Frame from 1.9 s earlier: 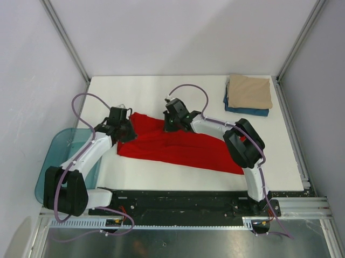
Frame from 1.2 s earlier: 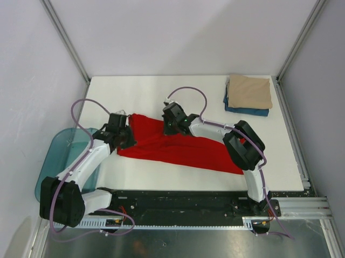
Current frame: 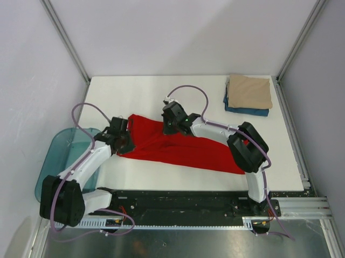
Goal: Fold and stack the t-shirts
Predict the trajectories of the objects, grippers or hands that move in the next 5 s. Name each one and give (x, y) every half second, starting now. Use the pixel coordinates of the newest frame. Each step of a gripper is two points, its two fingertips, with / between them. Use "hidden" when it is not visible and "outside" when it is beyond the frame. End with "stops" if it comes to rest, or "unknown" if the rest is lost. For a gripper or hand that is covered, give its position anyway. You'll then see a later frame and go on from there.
red t-shirt: (181, 146) (181, 146) (181, 146) (181, 146) (181, 146) (181, 146) (181, 146) (181, 146) (190, 137) (197, 131) (195, 129)
robot's left gripper: (132, 149)/(132, 149) (134, 143)/(134, 143) (136, 132)/(136, 132) (134, 125)/(137, 124) (135, 140)/(139, 137) (137, 150)/(143, 143) (131, 157)/(138, 146) (130, 154)/(137, 144) (138, 122)/(146, 116) (156, 98)/(167, 94) (142, 99)/(151, 95)
robot's right gripper: (164, 131)/(164, 131) (167, 135)/(167, 135) (171, 133)/(172, 133) (181, 128)/(183, 128) (212, 136)/(214, 137) (232, 148)/(234, 149) (235, 152)/(236, 153) (235, 153)/(237, 154) (236, 140)/(237, 141) (235, 142)/(236, 143) (235, 148)/(237, 149)

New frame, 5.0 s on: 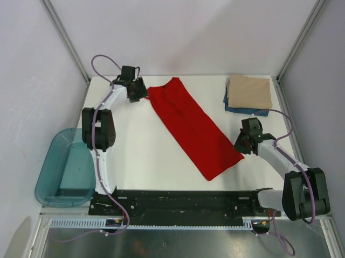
red t-shirt: (195, 129) (194, 129) (194, 128) (194, 128) (194, 129) (190, 131) (181, 134) stops
robot's left gripper: (140, 100)/(149, 96) (159, 148)/(167, 146) (190, 171)/(197, 167) (202, 178)/(208, 174) (206, 180)/(209, 178) (197, 183)/(197, 183) (168, 183)/(168, 183) (163, 184)/(163, 184) (163, 187)/(164, 187) stops
robot's right gripper: (234, 149)/(236, 149) (236, 149)/(238, 150) (240, 148)/(241, 149) (241, 147)/(243, 148) (242, 146)/(243, 147) (237, 146)/(239, 147) (215, 162)/(217, 163) (209, 181)/(213, 181) (208, 178)/(212, 179) stops

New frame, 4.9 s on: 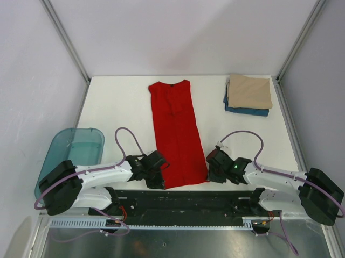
red t-shirt: (178, 135) (177, 136) (175, 134) (174, 123) (174, 120) stops
robot's left gripper: (164, 187)/(164, 187) (163, 189)/(163, 189) (161, 181)/(161, 181) (159, 143)/(159, 143) (157, 127)/(157, 127) (155, 124)/(155, 124) (145, 125)/(155, 120) (157, 125)/(157, 125) (163, 127)/(163, 127) (157, 120)/(157, 120) (157, 119)/(157, 119)
robot's right gripper: (206, 179)/(210, 180) (208, 182)/(208, 182) (198, 168)/(198, 168) (190, 134)/(190, 134) (192, 123)/(192, 123) (192, 116)/(192, 116) (189, 111)/(196, 113) (189, 115)/(190, 115) (187, 118)/(187, 118) (189, 116)/(189, 116) (186, 114)/(186, 114)

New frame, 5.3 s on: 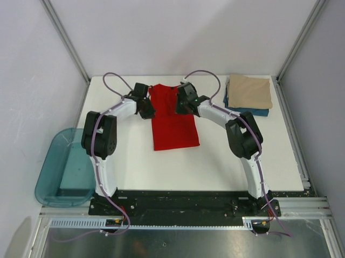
red t-shirt: (173, 117) (173, 117) (173, 117) (173, 117) (173, 117) (173, 117) (173, 117) (173, 124) (173, 136) (173, 141) (174, 142)
robot's left gripper: (154, 117)/(155, 117) (150, 139)/(152, 138) (153, 150)/(156, 148) (153, 150)/(156, 148) (154, 149)/(156, 148) (155, 149)/(156, 149) (156, 149)/(156, 149) (156, 149)/(156, 149) (153, 170)/(153, 170) (151, 176)/(151, 176) (151, 176)/(151, 176)
robot's right gripper: (177, 112)/(177, 112) (175, 117)/(175, 117) (177, 113)/(177, 113) (196, 131)/(199, 132) (199, 142)/(203, 143) (199, 143)/(203, 144) (196, 143)/(201, 144) (198, 144)/(198, 144) (195, 166)/(195, 166) (195, 175)/(195, 175) (198, 175)/(198, 175)

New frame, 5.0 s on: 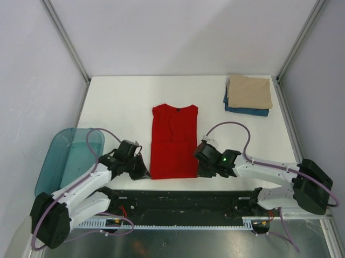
red t-shirt: (174, 142) (176, 130) (175, 117) (174, 113) (175, 109) (177, 108) (177, 108) (179, 110) (180, 111) (179, 111) (175, 111)
robot's left gripper: (151, 176)/(151, 176) (153, 135)/(153, 135) (153, 97)/(153, 97) (151, 97)/(151, 97) (152, 96)/(152, 96) (150, 94)/(157, 89) (162, 101)/(164, 100) (167, 117)/(169, 116) (184, 116)/(186, 116) (183, 124)/(185, 124) (166, 123)/(168, 122)
robot's right gripper: (198, 175)/(198, 175) (201, 132)/(201, 132) (189, 92)/(189, 92) (192, 96)/(192, 96) (194, 89)/(194, 89) (203, 87)/(210, 91) (193, 104)/(198, 106) (198, 113)/(201, 114) (204, 103)/(209, 105) (217, 103)/(221, 105) (224, 105)/(229, 107)

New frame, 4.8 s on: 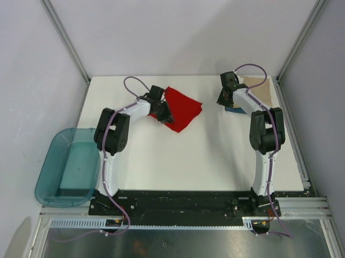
red t-shirt: (176, 109) (173, 114) (170, 120) (168, 127) (167, 133) (166, 134) (165, 134) (165, 134) (165, 134) (166, 132) (169, 130)
folded tan t-shirt: (250, 92) (250, 92) (249, 93) (248, 94) (248, 94) (240, 103) (234, 109) stops
folded blue t-shirt: (247, 99) (247, 99) (247, 100) (246, 101) (245, 101) (238, 110) (232, 116) stops
robot's left gripper: (172, 122)/(174, 121) (162, 127)/(165, 126) (159, 137)/(161, 136) (163, 147)/(165, 146) (168, 152)/(172, 151) (168, 145)/(173, 143) (147, 137)/(152, 134) (141, 139)/(146, 136) (138, 139)/(144, 136) (136, 144)/(142, 141) (139, 145)/(146, 141)
robot's right gripper: (222, 104)/(226, 106) (226, 106)/(231, 107) (226, 111)/(230, 112) (229, 111)/(230, 111) (228, 113)/(228, 113) (222, 127)/(222, 127) (211, 136)/(216, 138) (193, 128)/(204, 133) (186, 129)/(195, 134) (191, 126)/(191, 126) (191, 121)/(191, 121)

